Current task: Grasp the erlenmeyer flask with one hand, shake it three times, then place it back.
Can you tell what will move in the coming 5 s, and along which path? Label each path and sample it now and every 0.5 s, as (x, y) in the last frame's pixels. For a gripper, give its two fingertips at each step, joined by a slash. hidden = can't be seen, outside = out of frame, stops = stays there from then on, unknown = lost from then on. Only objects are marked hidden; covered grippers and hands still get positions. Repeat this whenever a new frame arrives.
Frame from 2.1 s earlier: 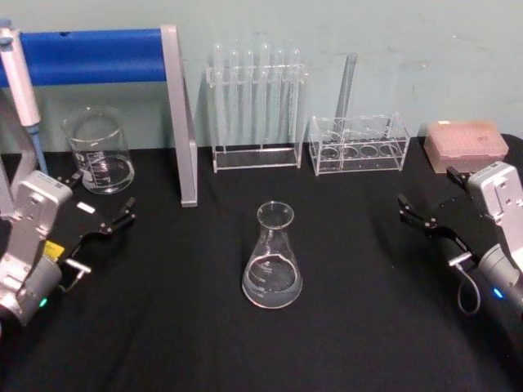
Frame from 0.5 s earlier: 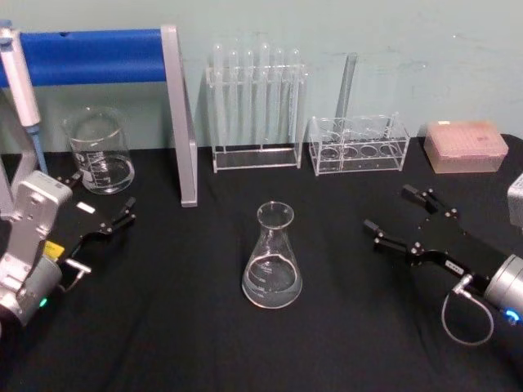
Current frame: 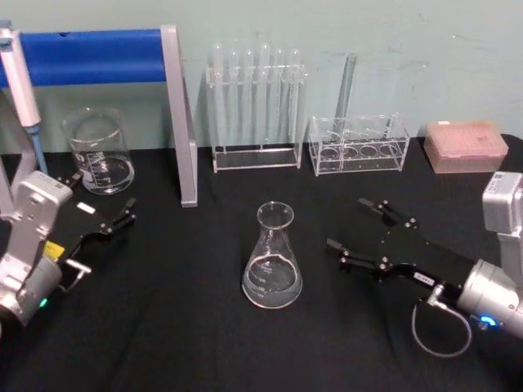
glass erlenmeyer flask: (273, 260) (273, 260) (273, 260) (273, 260) (273, 260) (273, 260) (273, 260) (273, 260) (280, 243) (305, 205) (344, 175)
robot's right gripper: (331, 245)/(361, 206) (299, 255)/(326, 214) (273, 255)/(297, 214) (259, 247)/(283, 207) (258, 246)/(282, 207) (259, 245)/(283, 207) (262, 237)/(277, 213) (265, 234)/(276, 216) (267, 227)/(278, 209) (311, 154)/(329, 142) (358, 130)/(380, 120)

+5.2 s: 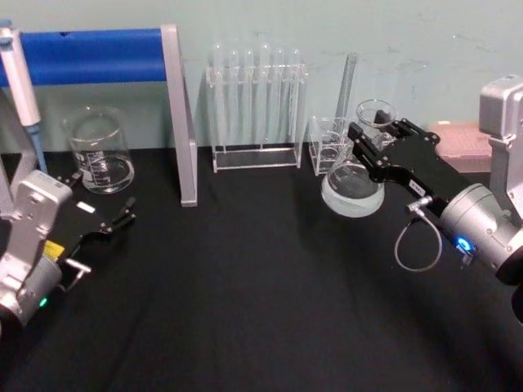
glass erlenmeyer flask: (360, 163) (309, 178) (254, 201) (337, 158) (392, 148) (333, 163) (258, 190) (298, 173) (406, 158) (370, 167) (333, 175)
robot's right gripper: (358, 131)/(380, 121) (303, 147)/(322, 133) (246, 171)/(264, 153) (329, 125)/(351, 114) (405, 112)/(430, 106) (336, 129)/(358, 118) (250, 161)/(269, 144) (296, 140)/(317, 127) (409, 125)/(434, 118) (382, 132)/(407, 124) (275, 164)/(295, 149)

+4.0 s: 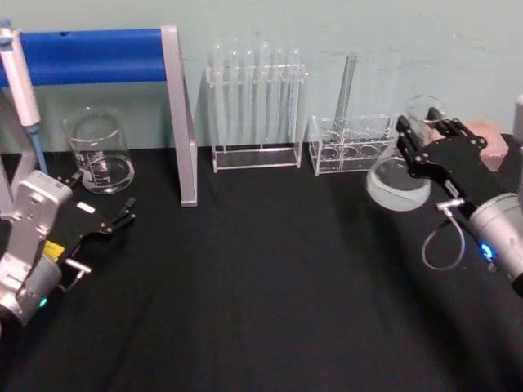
glass erlenmeyer flask: (406, 158) (370, 167) (333, 175) (297, 183) (398, 156) (409, 158) (341, 182) (286, 202) (284, 211) (281, 219) (279, 234)
robot's right gripper: (409, 125)/(434, 118) (382, 132)/(407, 124) (275, 164)/(295, 149) (291, 153)/(312, 139) (400, 123)/(425, 115) (410, 125)/(435, 117) (309, 155)/(330, 141) (281, 170)/(300, 154) (280, 174)/(299, 158) (272, 187)/(290, 170) (270, 207)/(286, 189)

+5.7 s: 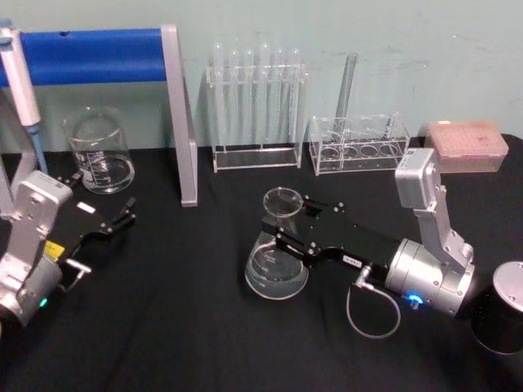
glass erlenmeyer flask: (278, 248) (276, 257) (273, 266) (272, 270) (271, 273) stops
robot's right gripper: (270, 221)/(284, 203) (268, 231)/(281, 212) (264, 241)/(277, 222) (262, 246)/(274, 226) (260, 248)/(272, 228) (259, 249)/(272, 230) (259, 249)/(271, 230) (259, 249)/(272, 230) (259, 249)/(272, 230) (254, 258)/(277, 224) (252, 262)/(280, 220)

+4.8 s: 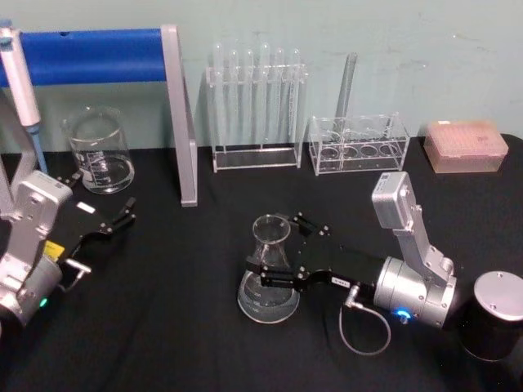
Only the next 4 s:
robot's right gripper: (253, 262)/(280, 221) (252, 261)/(280, 220) (260, 269)/(287, 227) (296, 269)/(325, 228) (350, 193)/(394, 170) (348, 183)/(393, 169) (342, 193)/(385, 179) stops

